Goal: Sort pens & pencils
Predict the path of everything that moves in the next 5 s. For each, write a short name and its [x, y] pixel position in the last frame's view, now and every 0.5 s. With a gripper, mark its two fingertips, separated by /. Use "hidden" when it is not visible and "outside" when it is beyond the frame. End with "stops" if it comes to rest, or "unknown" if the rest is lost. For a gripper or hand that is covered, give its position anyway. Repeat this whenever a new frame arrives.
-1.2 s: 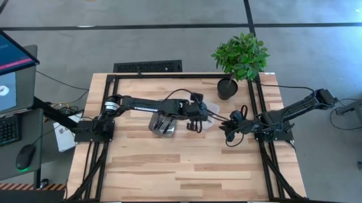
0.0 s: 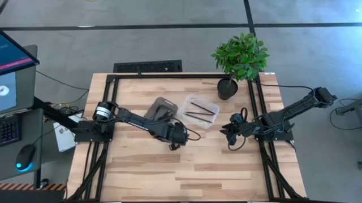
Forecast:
dark gray plastic container: [161, 113] [155, 112] [152, 112] stops
robot's left gripper: [173, 130]/[174, 132] [151, 124]/[152, 126] [145, 121]/[146, 123] [135, 116]/[137, 118] [131, 101]/[134, 103] [124, 95]/[126, 97] [133, 106]/[135, 107] [142, 107]/[143, 109] [138, 100]/[139, 102] [132, 94]/[133, 96] [131, 94]/[133, 96]
robot's right gripper: [220, 131]/[222, 127] [220, 131]/[222, 127] [219, 131]/[221, 127] [214, 120]/[215, 115] [213, 110]/[214, 104] [223, 103]/[224, 97] [228, 105]/[229, 99] stops

